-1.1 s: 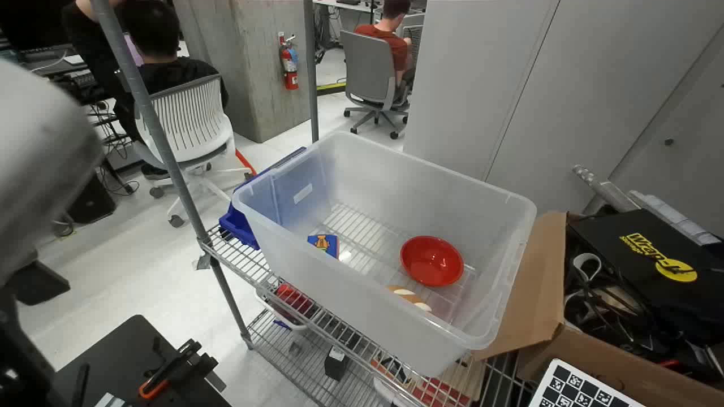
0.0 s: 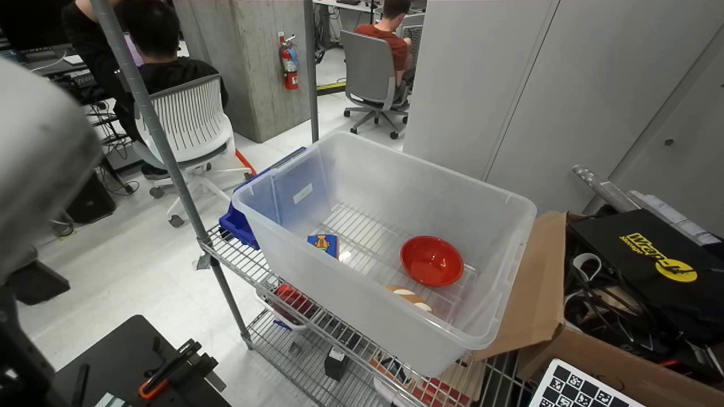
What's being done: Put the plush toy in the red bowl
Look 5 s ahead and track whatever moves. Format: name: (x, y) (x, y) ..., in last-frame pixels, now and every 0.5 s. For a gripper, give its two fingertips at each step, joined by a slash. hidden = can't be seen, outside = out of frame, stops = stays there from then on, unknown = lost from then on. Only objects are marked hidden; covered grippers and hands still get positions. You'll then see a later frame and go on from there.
tan and white bread-shaped plush toy: (408, 300) (408, 300) (408, 300) (408, 300) (408, 300) (408, 300) (408, 300) (408, 300) (408, 300) (407, 298) (417, 275)
gripper: outside/(55, 303) (186, 337)/(147, 239) (371, 200)/(331, 136) (428, 205)/(399, 159) (424, 242)/(403, 204) (425, 283)/(409, 248) (421, 307)/(408, 272) (409, 310)/(398, 276) (408, 300)/(398, 274) (398, 296)/(395, 288) (380, 263)/(379, 259)

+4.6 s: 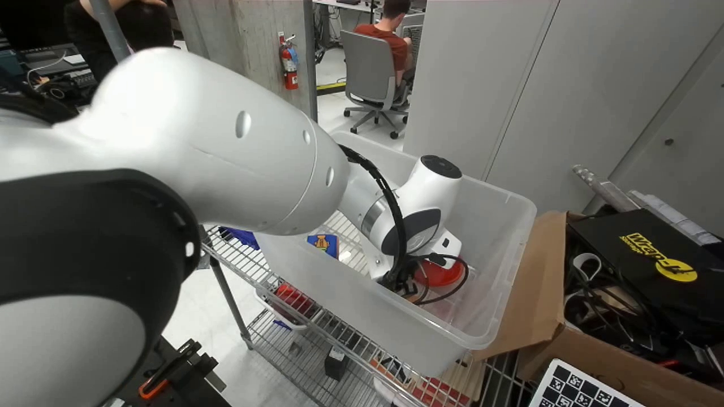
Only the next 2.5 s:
tan and white bread-shaped plush toy: (407, 297) (419, 269) (431, 241) (438, 231) (433, 255) (424, 266)
gripper: (394, 293)/(392, 289) (380, 250)/(379, 246) (411, 211)/(410, 207) (437, 217)/(436, 212) (427, 241)/(427, 237) (418, 251)/(419, 242)

